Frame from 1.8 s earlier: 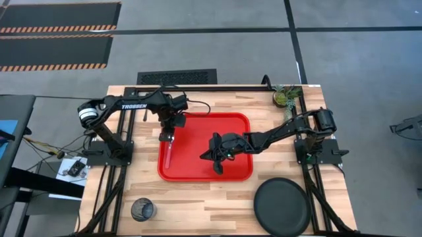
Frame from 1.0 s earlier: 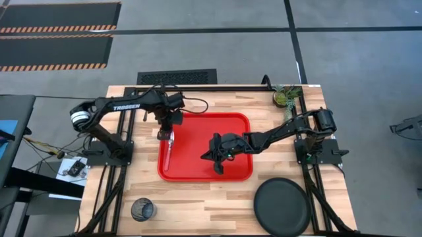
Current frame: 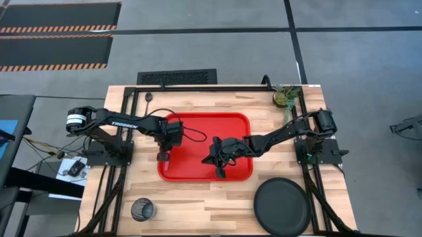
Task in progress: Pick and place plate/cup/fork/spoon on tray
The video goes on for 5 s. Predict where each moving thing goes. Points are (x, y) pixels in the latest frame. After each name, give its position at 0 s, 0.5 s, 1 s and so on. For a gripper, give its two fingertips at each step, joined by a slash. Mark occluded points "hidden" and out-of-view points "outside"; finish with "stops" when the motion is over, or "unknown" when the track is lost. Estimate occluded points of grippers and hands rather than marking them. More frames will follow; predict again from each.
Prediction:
pink-handled fork: (169, 151) (169, 151) (168, 150) (167, 145) (168, 142) (169, 140) (168, 140) (167, 140) hidden hidden hidden
robot's left gripper: (171, 148)/(171, 148) (173, 142)/(173, 142) (172, 144)/(172, 144) (172, 139)/(172, 139) (175, 136)/(175, 136) (176, 130)/(176, 130) (177, 133)/(177, 133) (170, 142)/(170, 142) (176, 143)/(176, 143) (177, 151)/(177, 151) (177, 151)/(177, 151)
robot's right gripper: (202, 163)/(202, 162) (202, 163)/(202, 162) (202, 163)/(202, 162) (202, 163)/(202, 162) (202, 163)/(202, 162) (202, 163)/(202, 162) (202, 163)/(202, 162) (202, 163)/(202, 163) (219, 166)/(219, 166) (244, 173)/(244, 173) (247, 169)/(247, 168)

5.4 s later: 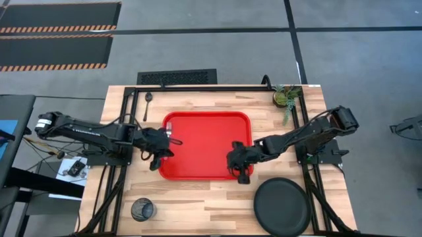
smoky translucent cup: (144, 209) (144, 209) (144, 209) (144, 209) (143, 208) (151, 193) (169, 163) (178, 151) stops
robot's left gripper: (173, 156)/(173, 156) (158, 169)/(158, 169) (143, 184)/(142, 190) (142, 191)/(142, 199) (144, 193)/(144, 198) (151, 187)/(151, 187) (174, 148)/(174, 148) (179, 144)/(179, 144) (179, 141)/(179, 144) (178, 136)/(177, 139) (171, 138)/(171, 138)
robot's right gripper: (228, 168)/(228, 168) (211, 168)/(211, 168) (210, 168)/(210, 167) (210, 168)/(210, 167) (210, 168)/(210, 167) (210, 167)/(210, 167) (214, 168)/(214, 168) (214, 171)/(214, 171) (214, 170)/(214, 169) (209, 163)/(209, 161) (194, 162)/(194, 160)

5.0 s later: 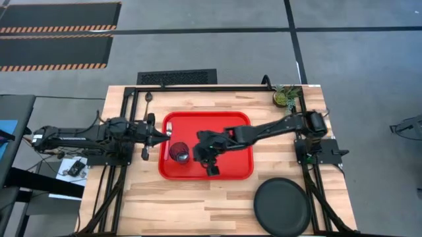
smoky translucent cup: (179, 152) (179, 152) (180, 152) (185, 151) (207, 139) (233, 123) (241, 117) stops
robot's right gripper: (194, 162)/(194, 160) (188, 161)/(185, 153) (188, 159)/(185, 153) (190, 157)/(189, 154) (204, 149)/(204, 148) (231, 127)/(231, 126) (237, 122)/(237, 122) (238, 122)/(238, 121) (238, 123)/(239, 121) (237, 120)/(238, 114) (234, 141)/(234, 140)

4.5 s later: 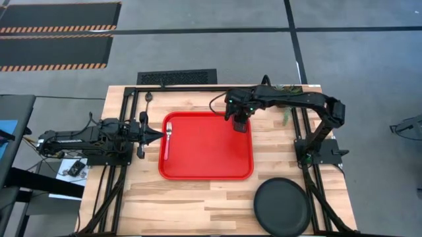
robot's left gripper: (165, 135)/(165, 135) (165, 137)/(165, 137) (169, 141)/(169, 141) (170, 139)/(170, 139) (170, 139)/(170, 139) (170, 132)/(170, 132) (161, 116)/(161, 116) (155, 108)/(155, 108) (147, 105)/(149, 106) (148, 103)/(152, 105) (144, 98)/(148, 100)
robot's right gripper: (237, 120)/(238, 114) (234, 141)/(234, 140) (239, 173)/(238, 173) (247, 173)/(247, 173) (250, 172)/(250, 172) (247, 168)/(247, 167) (228, 153)/(228, 153) (228, 140)/(228, 140) stops

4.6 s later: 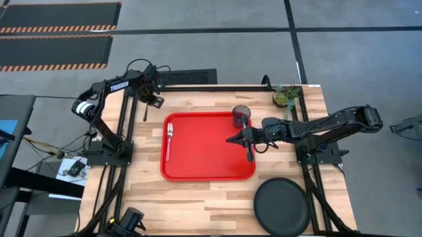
dark metal spoon: (147, 107) (147, 107) (147, 107) (148, 107) (151, 106) (154, 106) (160, 119) (170, 150) (172, 148) (175, 145) (177, 143)
robot's left gripper: (148, 103)/(152, 105) (144, 101)/(148, 103) (146, 103)/(150, 106) (146, 103)/(149, 105) (146, 104)/(148, 106) (149, 103)/(149, 103) (165, 113)/(165, 113) (171, 144)/(171, 144) (179, 138)/(179, 138) stops
robot's right gripper: (227, 141)/(226, 141) (226, 140)/(226, 140) (226, 140)/(226, 140) (226, 140)/(226, 140) (226, 141)/(226, 140) (226, 141)/(226, 140) (226, 140)/(226, 139) (227, 128)/(227, 127) (230, 132)/(230, 131) (231, 136)/(231, 135) (232, 136)/(232, 136)

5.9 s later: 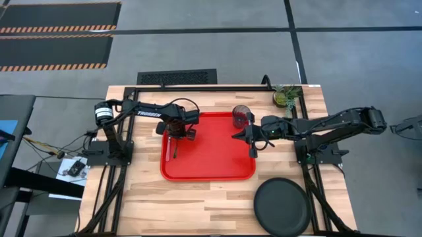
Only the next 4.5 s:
robot's left gripper: (177, 138)/(178, 138) (181, 132)/(183, 133) (189, 134)/(189, 134) (183, 131)/(183, 131) (184, 128)/(184, 128) (191, 139)/(191, 139) (189, 143)/(189, 143) stops
robot's right gripper: (232, 137)/(232, 137) (233, 137)/(233, 137) (233, 136)/(233, 135) (233, 131)/(233, 131) (233, 135)/(233, 134) (244, 156)/(244, 155) (246, 165)/(246, 165) (250, 166)/(250, 166) (254, 168)/(254, 167) (254, 168)/(254, 167)

